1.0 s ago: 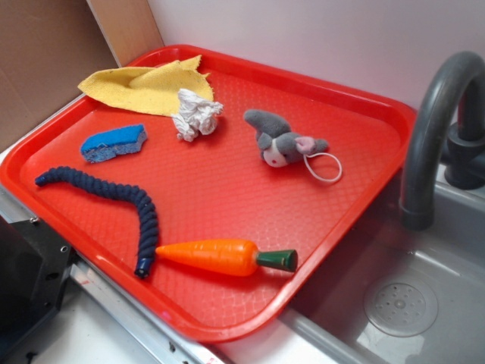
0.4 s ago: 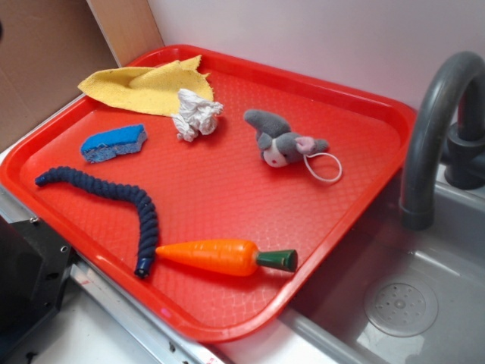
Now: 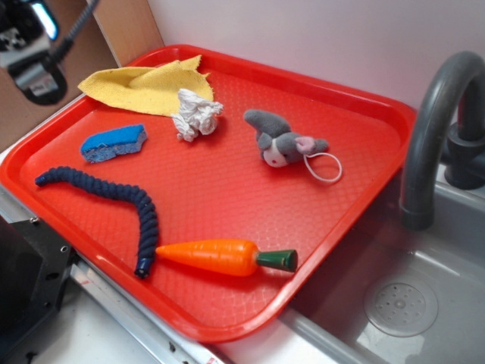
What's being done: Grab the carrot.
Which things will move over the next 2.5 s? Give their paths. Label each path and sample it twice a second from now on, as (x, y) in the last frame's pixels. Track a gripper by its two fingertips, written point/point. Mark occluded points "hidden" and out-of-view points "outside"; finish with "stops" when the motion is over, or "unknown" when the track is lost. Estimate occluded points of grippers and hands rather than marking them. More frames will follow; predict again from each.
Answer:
robot's right gripper: (52, 53)/(57, 95) (138, 119)/(127, 174) (194, 189)/(180, 245) (217, 233)/(198, 290) (234, 256)/(217, 310) (223, 252)/(214, 296)

